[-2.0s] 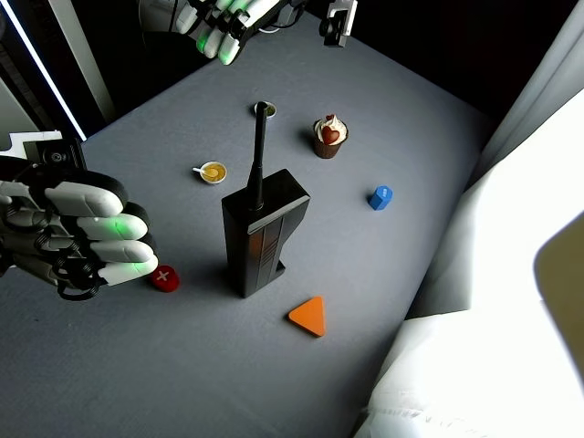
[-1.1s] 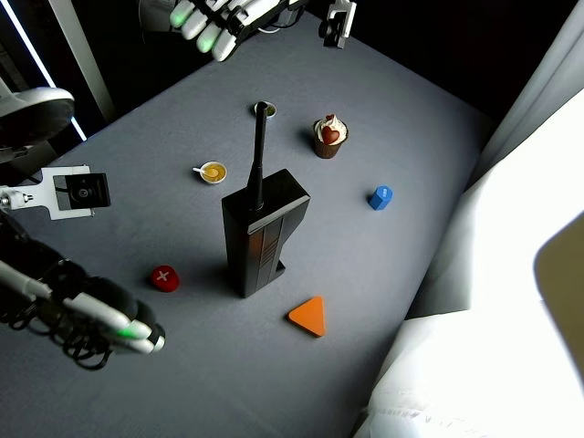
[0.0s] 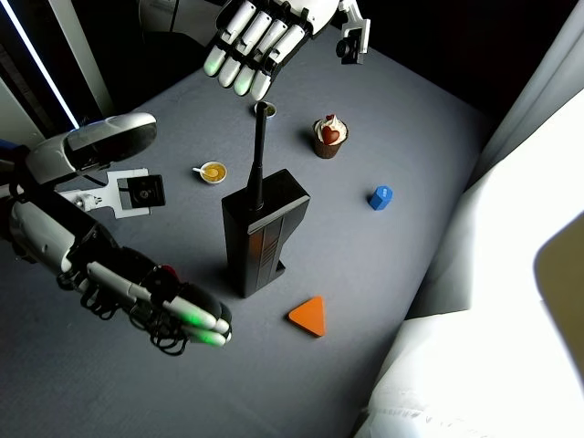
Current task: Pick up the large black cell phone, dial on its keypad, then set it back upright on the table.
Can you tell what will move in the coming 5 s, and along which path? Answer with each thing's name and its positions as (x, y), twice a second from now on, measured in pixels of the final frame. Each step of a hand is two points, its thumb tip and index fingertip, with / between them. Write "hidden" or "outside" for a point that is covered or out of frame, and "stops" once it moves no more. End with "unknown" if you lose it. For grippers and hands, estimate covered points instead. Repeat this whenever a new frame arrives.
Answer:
large black cell phone: (262, 226) (262, 226) (262, 226) (262, 226) (262, 226) (262, 226) (262, 226) (262, 226) (262, 226) (269, 235) (277, 232)
left robot hand: (154, 125)/(220, 319) (181, 139)/(235, 322) (207, 140)/(253, 315) (233, 142)/(272, 307) (251, 145)/(286, 305) (259, 151)/(292, 309) (267, 155)/(298, 312) (274, 155)/(306, 310) (281, 155)/(314, 308) (292, 181)/(319, 308) (297, 182)/(343, 259)
right robot hand: (220, 22)/(208, 73) (239, 33)/(234, 84) (241, 37)/(237, 88) (243, 41)/(241, 92) (243, 43)/(243, 95) (241, 44)/(240, 96) (239, 45)/(237, 97) (236, 47)/(233, 99) (233, 49)/(229, 101) (230, 51)/(225, 104) (230, 53)/(224, 104)

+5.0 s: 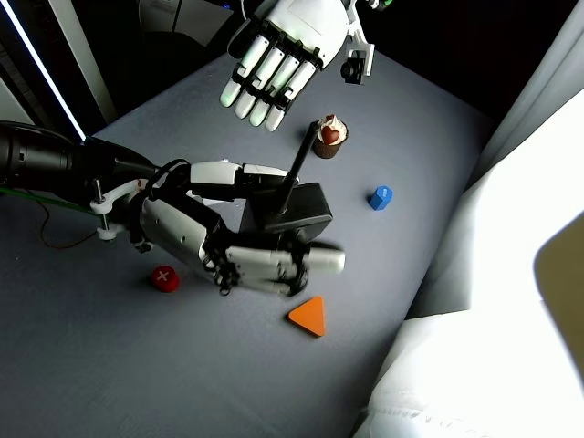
large black cell phone: (277, 232) (276, 217) (248, 170) (221, 124) (204, 102) (195, 98) (185, 94) (185, 98) (183, 98) (179, 97) (175, 97)
left robot hand: (297, 182)/(343, 259) (295, 166)/(313, 176) (246, 104)/(276, 104) (197, 41)/(240, 32) (171, 14)/(220, 3) (158, 11)/(211, 2) (146, 7)/(203, 2) (148, 6)/(201, 2) (142, 4)/(197, 1) (137, 2)/(194, 0) (136, 2)/(192, 0)
right robot hand: (230, 53)/(224, 104) (230, 53)/(224, 105) (247, 46)/(242, 104) (265, 39)/(259, 103) (283, 44)/(274, 101) (301, 57)/(286, 100) (318, 69)/(297, 99) (292, 63)/(261, 82) (280, 68)/(243, 86) (269, 78)/(231, 97) (273, 80)/(237, 98)

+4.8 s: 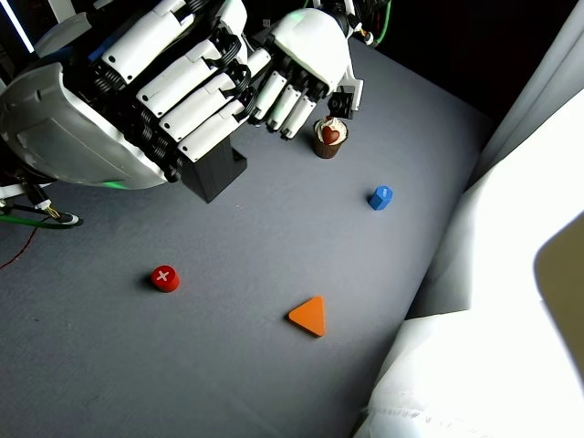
large black cell phone: (174, 97) (177, 97) (178, 97) (179, 97) (174, 121) (176, 144) (185, 163) (195, 180) (201, 193) (200, 203) (200, 206)
left robot hand: (135, 2)/(191, 0) (137, 2)/(194, 0) (139, 3)/(196, 0) (139, 3)/(196, 0) (137, 20)/(176, 4) (154, 52)/(181, 35) (176, 82)/(196, 72) (190, 106)/(208, 98) (199, 122)/(217, 116) (202, 136)/(220, 131) (203, 141)/(220, 139)
right robot hand: (263, 78)/(224, 94) (289, 82)/(256, 105) (289, 82)/(256, 105) (271, 78)/(234, 97) (289, 60)/(258, 82) (262, 47)/(247, 86) (235, 34)/(247, 112) (239, 27)/(261, 130) (254, 20)/(276, 131) (254, 23)/(271, 134) (248, 32)/(261, 140)

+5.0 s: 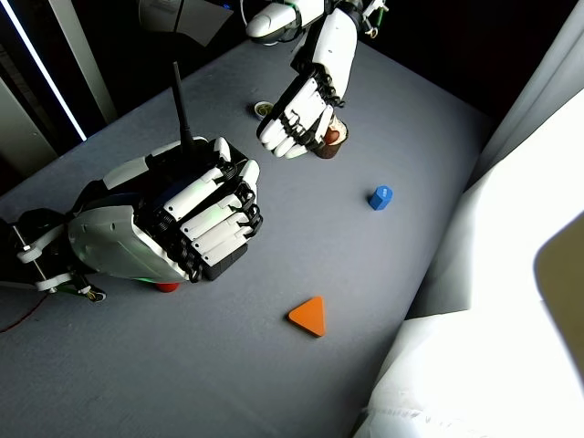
large black cell phone: (200, 206) (195, 207) (195, 207) (195, 206) (194, 208) (191, 208) (191, 198) stops
left robot hand: (203, 141)/(220, 139) (199, 144)/(216, 141) (200, 143)/(217, 141) (200, 143)/(217, 141) (197, 139)/(237, 149) (179, 124)/(266, 167) (121, 83)/(268, 197) (98, 73)/(264, 199) (74, 53)/(255, 184) (29, 20)/(231, 129) (0, 0)/(208, 70)
right robot hand: (248, 32)/(261, 140) (245, 56)/(257, 149) (245, 55)/(255, 146) (253, 53)/(263, 143) (255, 53)/(264, 142) (254, 52)/(263, 141) (254, 52)/(263, 141) (253, 51)/(263, 141) (252, 49)/(262, 141) (250, 47)/(260, 140) (248, 46)/(258, 140)

